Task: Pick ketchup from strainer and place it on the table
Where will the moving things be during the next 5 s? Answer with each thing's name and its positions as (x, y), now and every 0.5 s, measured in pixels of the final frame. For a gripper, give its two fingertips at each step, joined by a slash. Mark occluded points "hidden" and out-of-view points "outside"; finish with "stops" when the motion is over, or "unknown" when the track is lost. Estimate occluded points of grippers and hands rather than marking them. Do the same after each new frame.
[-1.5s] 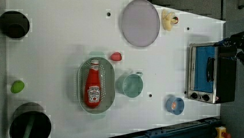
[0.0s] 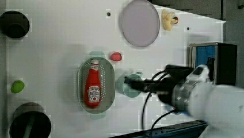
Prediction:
red ketchup bottle: (93, 85) (93, 85) (92, 85) (92, 84) (92, 84) (99, 85) (106, 72) (141, 51) (181, 40) (187, 45) (176, 56)
black robot gripper: (125, 78)/(126, 82) (99, 96)/(101, 100) (95, 95)/(99, 99) (90, 95)/(98, 97) (86, 94)/(96, 96) (91, 96)/(103, 97) (96, 83)/(110, 86) (131, 59)/(144, 64) (171, 46)/(184, 53) (179, 49)/(190, 57) (170, 59)/(180, 67)

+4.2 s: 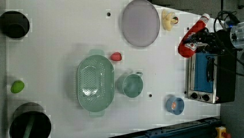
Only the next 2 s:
red ketchup bottle: (193, 37) (184, 49) (171, 60) (157, 69) (157, 67)
black robot gripper: (184, 42)/(196, 50) (176, 53)/(187, 60) (166, 62)/(177, 69) (159, 66)/(172, 73) (186, 48)/(201, 58)

